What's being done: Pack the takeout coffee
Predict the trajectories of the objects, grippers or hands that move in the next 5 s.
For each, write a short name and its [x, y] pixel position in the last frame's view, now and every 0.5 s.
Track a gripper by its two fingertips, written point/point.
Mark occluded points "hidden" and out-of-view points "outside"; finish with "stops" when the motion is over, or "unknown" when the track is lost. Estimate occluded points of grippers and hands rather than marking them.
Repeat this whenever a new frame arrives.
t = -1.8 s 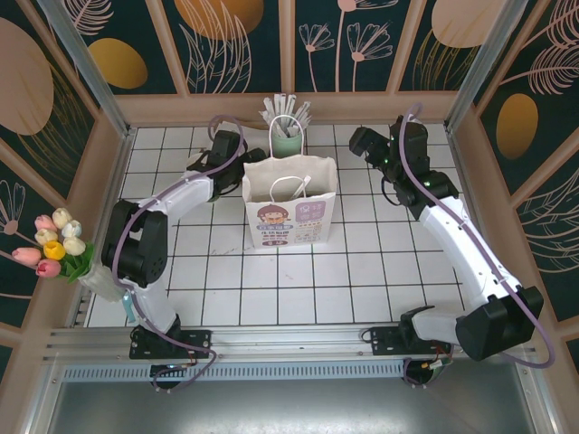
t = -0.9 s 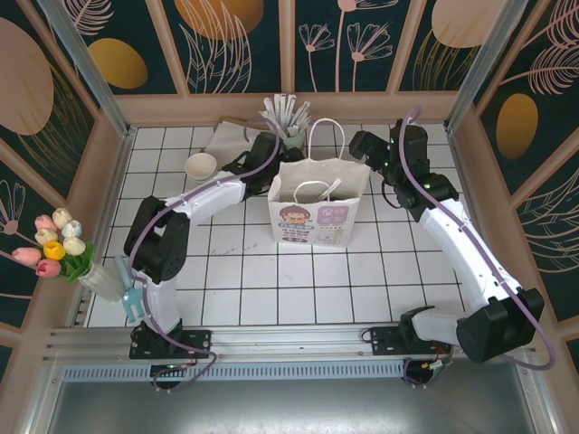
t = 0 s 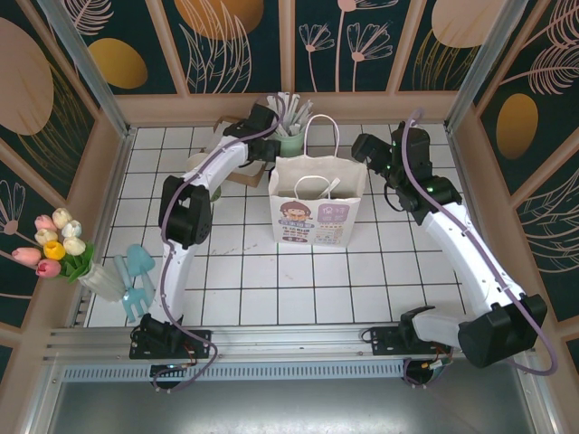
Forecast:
robot's left gripper: [249, 151]/[271, 153] [248, 159]/[264, 162] [250, 162]/[262, 165] [250, 157]/[262, 160] [249, 155]/[262, 158] [253, 160]/[262, 162] [258, 158]/[258, 158] [256, 155]/[258, 156] [258, 155]/[258, 155] [257, 145]/[257, 145] [252, 160]/[257, 161]

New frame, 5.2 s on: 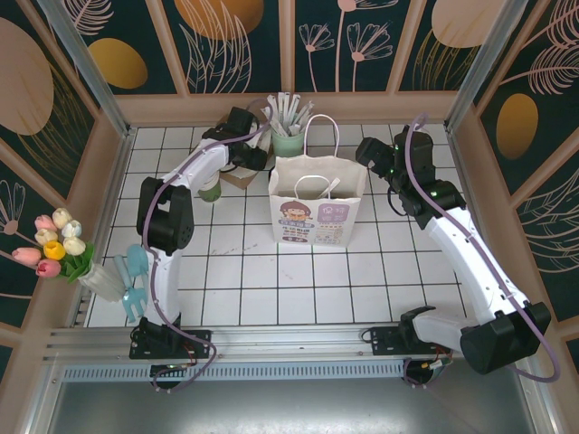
robot's left gripper: [248, 160]/[260, 162] [250, 156]/[256, 157] [250, 152]/[257, 154] [254, 151]/[254, 152] [243, 146]/[248, 147] [249, 142]/[262, 145] [250, 143]/[263, 145] [251, 146]/[266, 148] [251, 146]/[264, 149] stops

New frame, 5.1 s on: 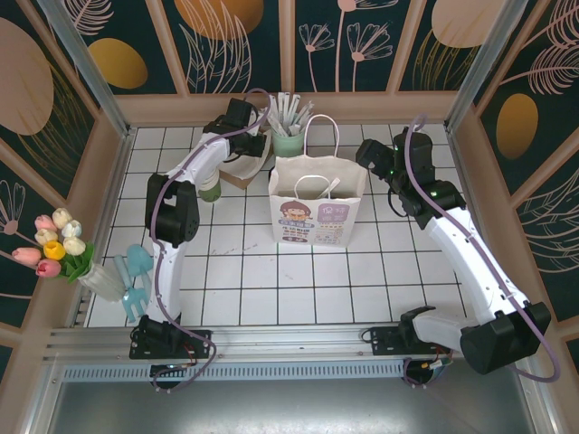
white paper napkin: [240, 149] [232, 140] [230, 122] [243, 117] [259, 134] [275, 150] [299, 160] [305, 160] [304, 162] [305, 170] [306, 179]
robot's left gripper: [257, 147]/[258, 147] [242, 133]/[242, 134] [228, 100]/[228, 100] [239, 96]/[239, 96] [275, 112]/[276, 112] [284, 118]/[285, 118] [271, 103]/[285, 124] [232, 128]/[262, 133] [242, 155]/[268, 160] [250, 162]/[273, 169] [255, 169]/[276, 174]
robot's right gripper: [367, 149]/[398, 165] [366, 146]/[397, 160] [320, 141]/[352, 132] [275, 138]/[299, 114] [269, 163]/[282, 132] [274, 148]/[278, 137] [302, 139]/[302, 138] [308, 153]/[308, 152] [306, 132]/[306, 132] [303, 143]/[303, 143] [307, 161]/[307, 160]

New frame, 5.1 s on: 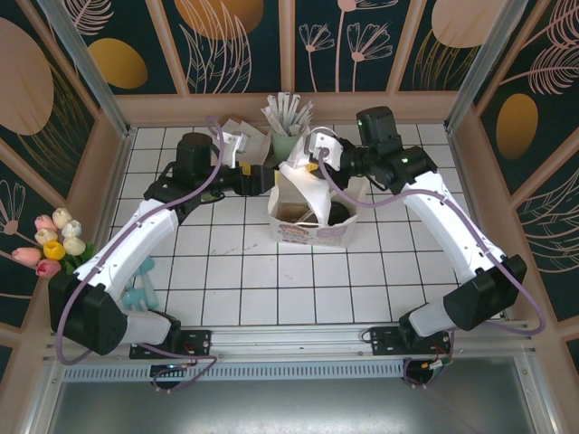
white printed paper bag: [316, 207] [316, 206] [315, 206] [314, 207] [312, 207] [310, 207] [308, 206] [299, 205] stops
white paper napkin: [306, 181] [306, 178] [303, 182] [299, 188] [294, 191] [291, 192] [289, 193] [282, 193] stops
robot's left gripper: [257, 170]/[277, 175] [267, 175]/[280, 177] [273, 171]/[276, 172] [275, 169]/[275, 169] [275, 165]/[275, 165] [273, 168]/[273, 168] [261, 169]/[261, 169] [258, 173]/[262, 171] [187, 163]/[217, 151] [151, 210]/[184, 200] [160, 207]/[191, 203]
robot's right gripper: [308, 166]/[308, 166] [309, 163]/[309, 163] [310, 176]/[310, 175] [301, 198]/[301, 198] [297, 198]/[297, 198] [287, 205]/[292, 193] [308, 183]/[331, 151] [305, 184]/[326, 158] [373, 155]/[411, 152] [419, 206]/[449, 222] [401, 204]/[429, 213]

